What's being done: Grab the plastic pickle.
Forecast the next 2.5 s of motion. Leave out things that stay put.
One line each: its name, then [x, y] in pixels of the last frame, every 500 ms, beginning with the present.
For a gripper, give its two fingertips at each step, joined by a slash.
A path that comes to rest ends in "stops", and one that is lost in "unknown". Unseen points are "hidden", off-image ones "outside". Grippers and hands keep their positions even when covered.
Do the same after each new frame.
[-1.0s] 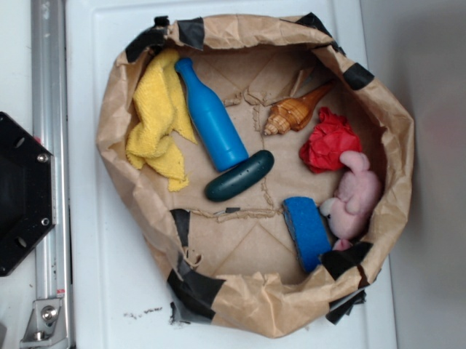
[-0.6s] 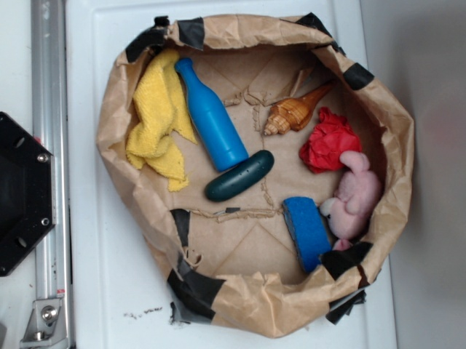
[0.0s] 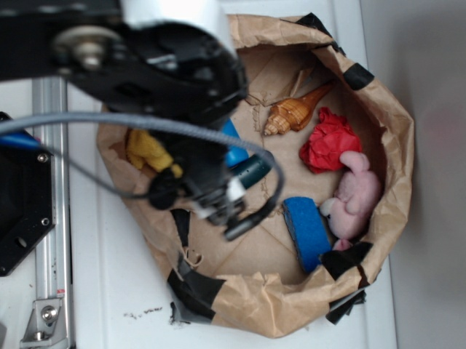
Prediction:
dark green plastic pickle: [240, 176] [240, 176] [240, 176] [241, 178] [247, 187] [235, 178]
black robot gripper: [229, 214]/[194, 124] [237, 222]/[205, 130] [252, 231]/[226, 137] [272, 235]/[251, 139] [277, 237]/[267, 141] [238, 198]/[245, 163]

